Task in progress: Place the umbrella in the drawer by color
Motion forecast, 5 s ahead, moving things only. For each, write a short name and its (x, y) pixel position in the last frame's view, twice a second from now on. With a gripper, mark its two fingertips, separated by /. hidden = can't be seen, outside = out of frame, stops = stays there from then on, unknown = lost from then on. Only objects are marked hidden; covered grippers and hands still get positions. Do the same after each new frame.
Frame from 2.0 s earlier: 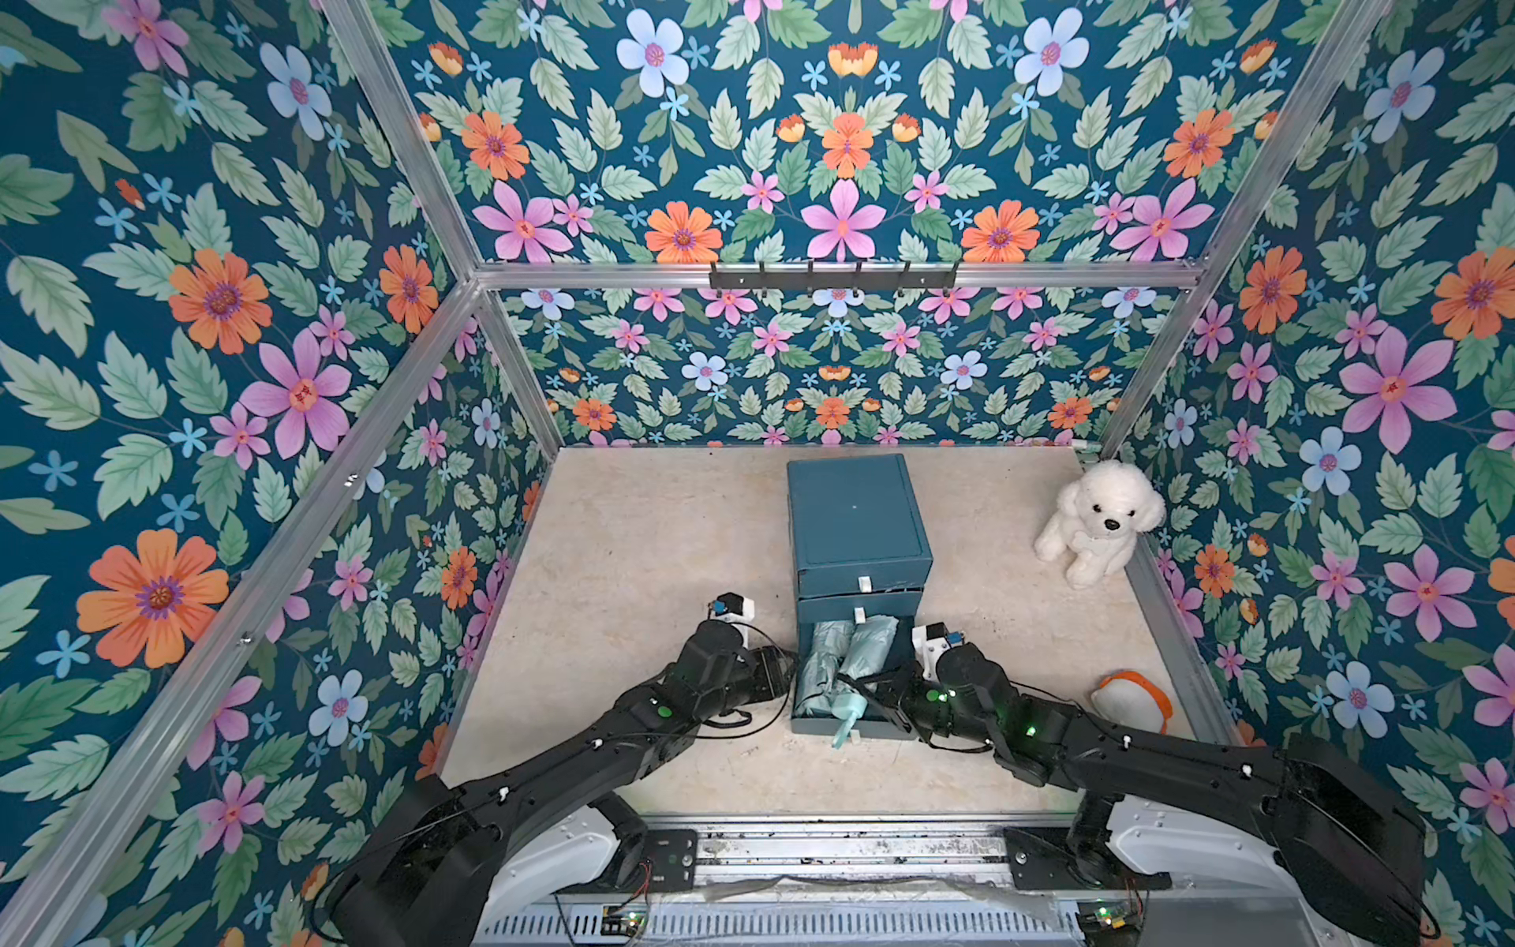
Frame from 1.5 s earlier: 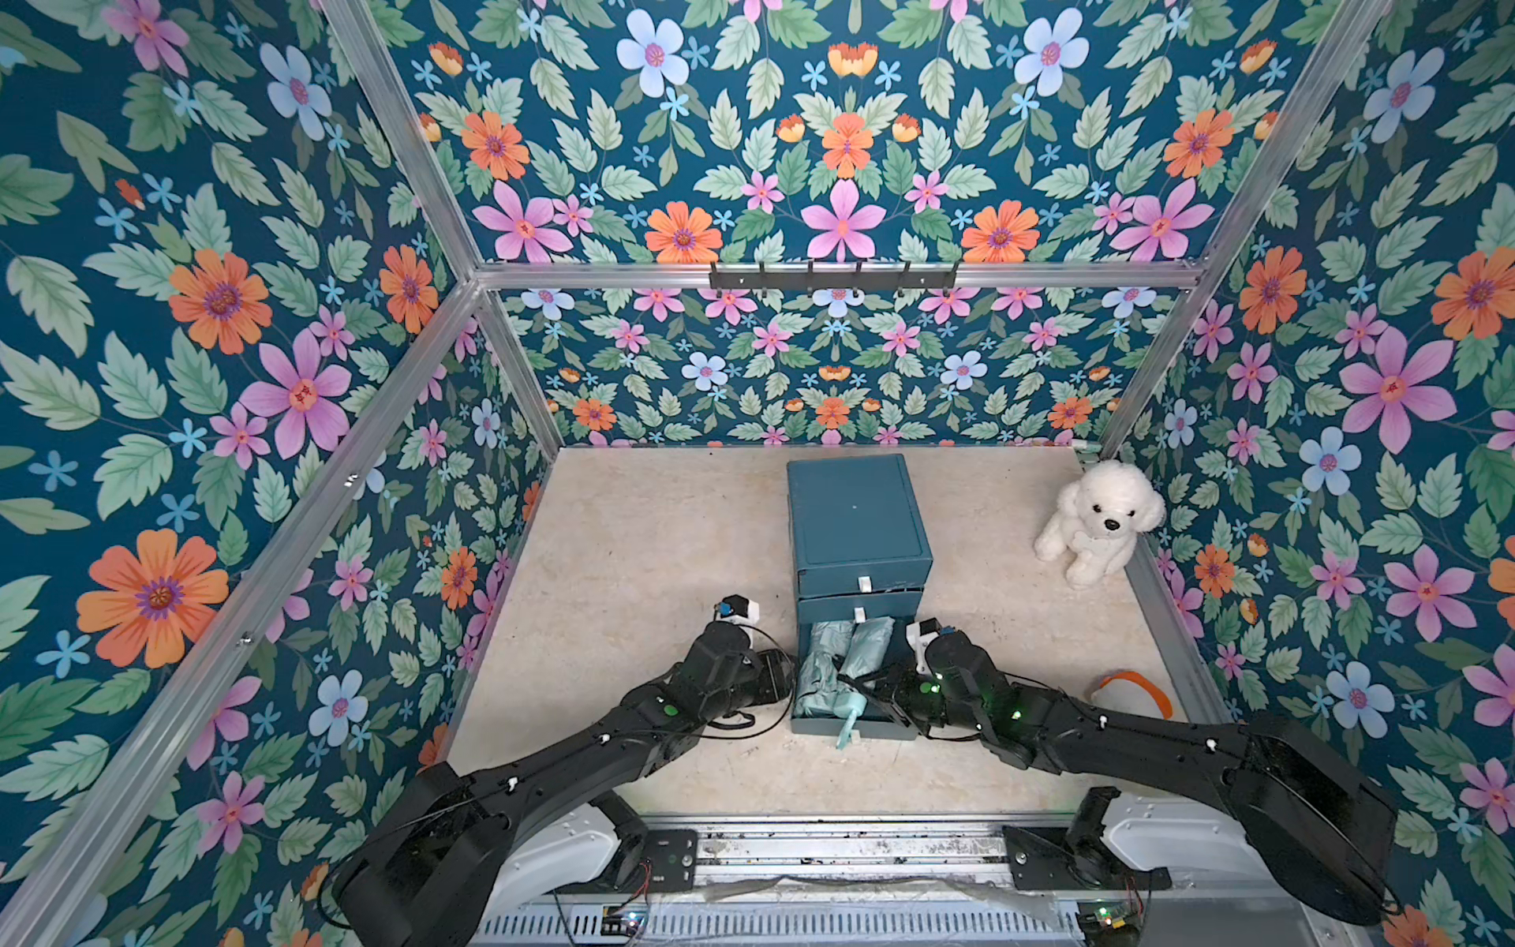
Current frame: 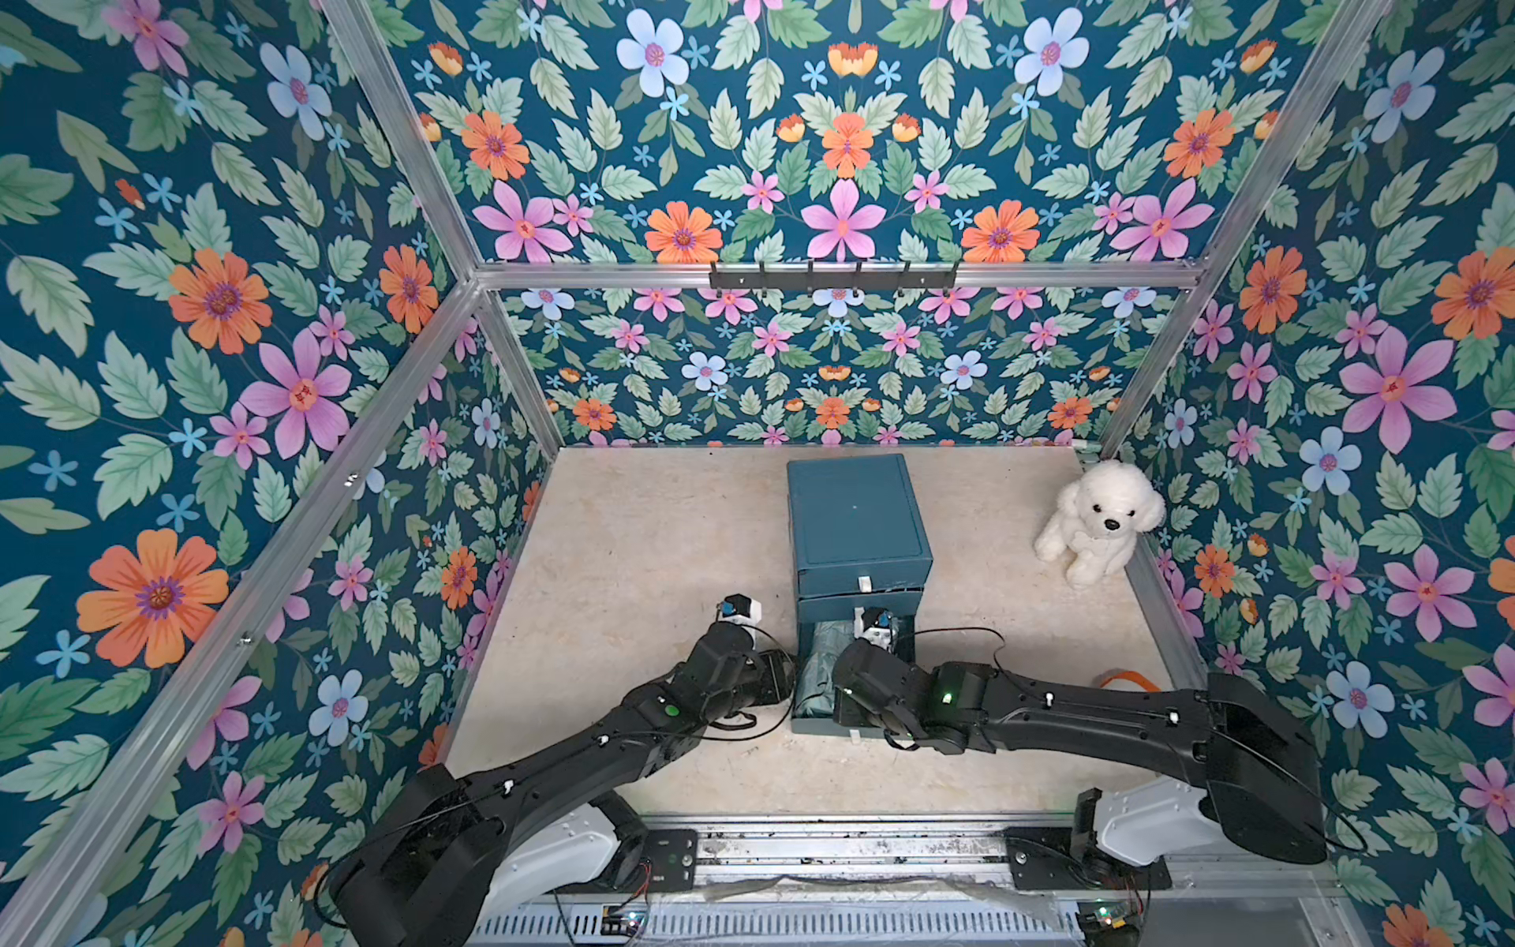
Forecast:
mint green folded umbrella: hidden (871, 663) (871, 663) (874, 663) (877, 659) (880, 656) (879, 643) (873, 631) stops
mint green folded umbrella: (824, 668) (821, 668) (826, 668) (826, 668) (828, 664) (831, 661) (829, 648) (824, 631) stops
teal drawer: (852, 679) (852, 679) (852, 679) (852, 679) (856, 675) (859, 670) (857, 655) (855, 638) stops
robot's left gripper: (780, 664)/(800, 661) (778, 666)/(799, 663) (774, 578)/(810, 574) (762, 534)/(810, 529) (790, 527)/(821, 526) stops
robot's right gripper: (840, 693)/(842, 693) (832, 698)/(834, 698) (854, 691)/(879, 691) (863, 756)/(890, 754) (863, 735)/(890, 734) (874, 718)/(901, 717) (863, 693)/(890, 691) (854, 668)/(880, 666) (858, 663)/(879, 662) (866, 667)/(881, 665) (858, 650)/(860, 650)

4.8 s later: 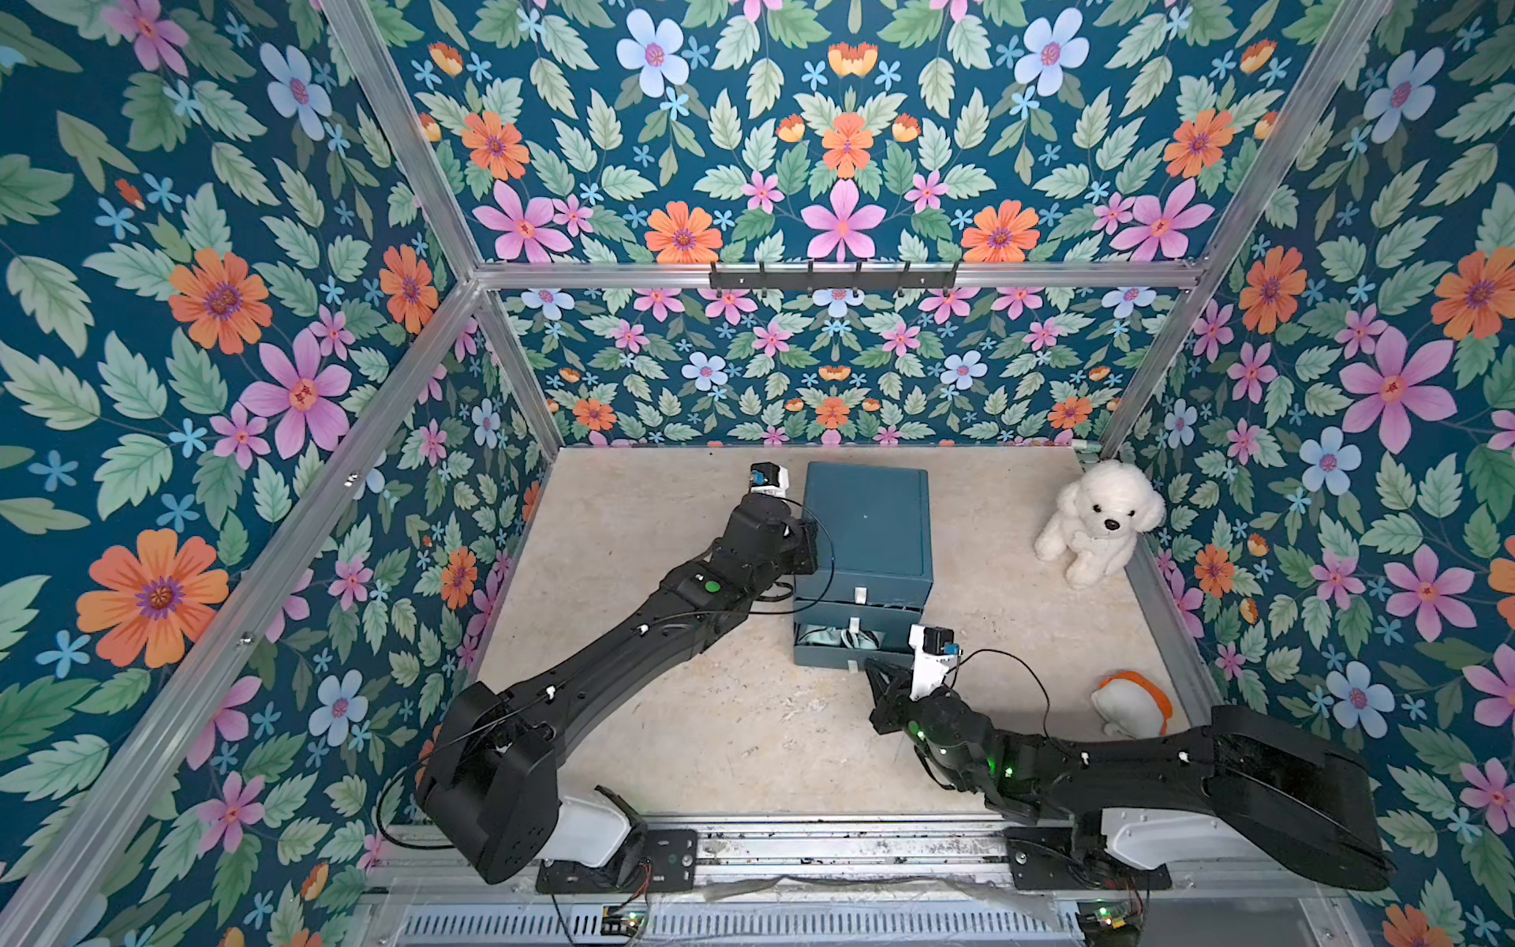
robot's right gripper: (865, 663)/(869, 663) (853, 641)/(855, 641) (829, 634)/(849, 637) (863, 652)/(865, 653) (838, 625)/(840, 626) (840, 635)/(844, 636) (864, 683)/(884, 684) (866, 654)/(872, 655) (858, 641)/(868, 642) (873, 656)/(892, 656) (949, 600)/(991, 608)

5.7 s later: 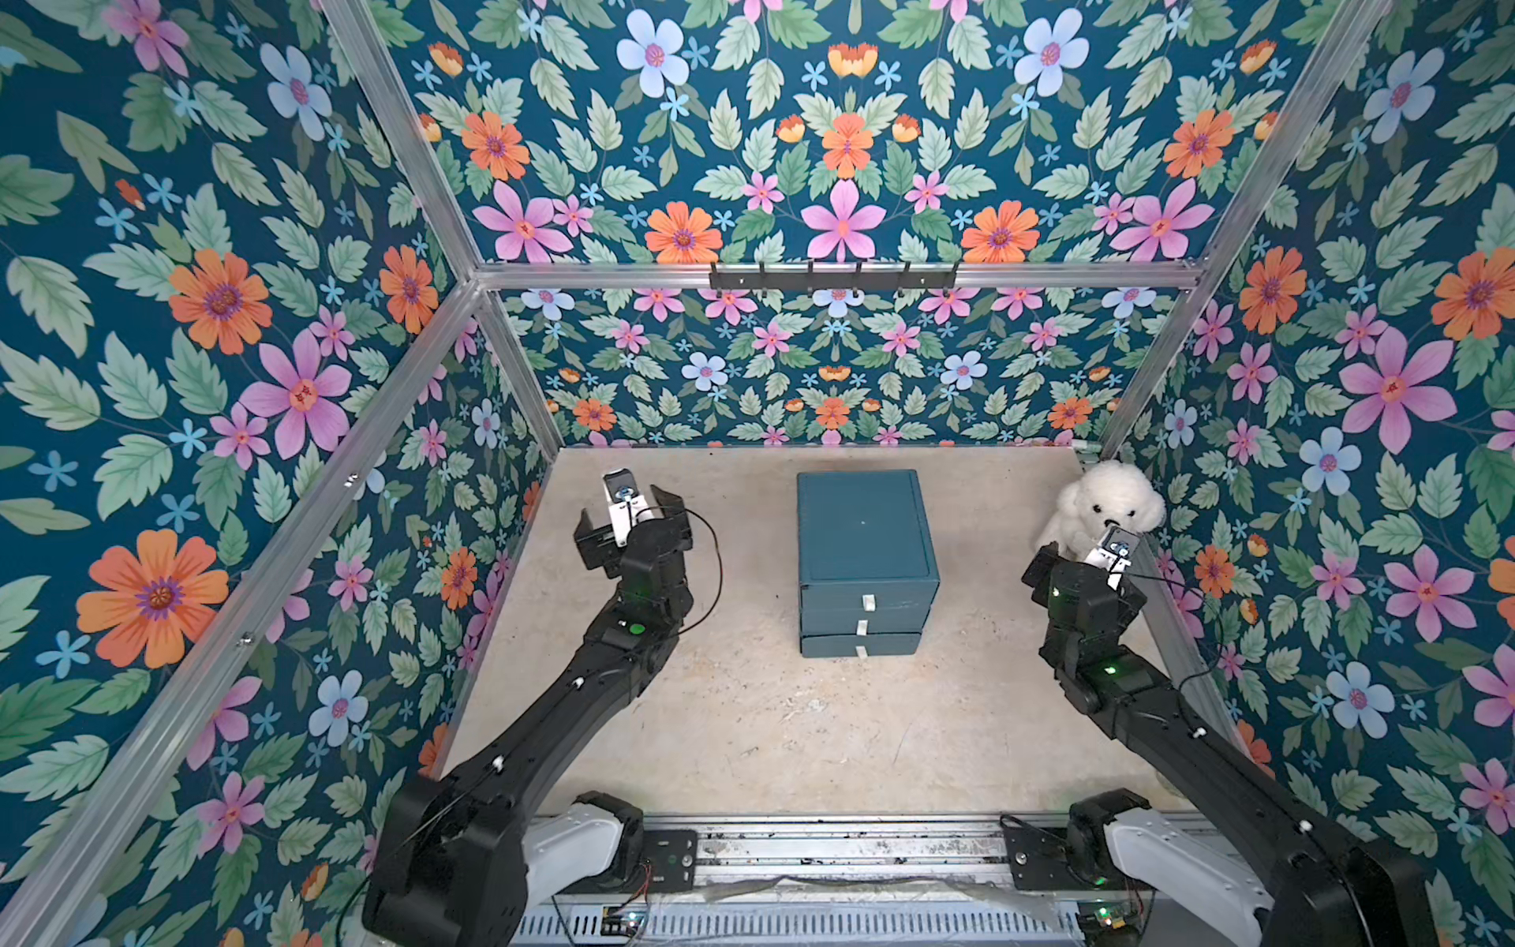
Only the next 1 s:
robot's left gripper: (588, 512)/(652, 490) (575, 592)/(632, 574) (580, 585)/(638, 570)
robot's right gripper: (1053, 546)/(1116, 576) (1073, 599)/(1133, 630) (1059, 572)/(1117, 593)

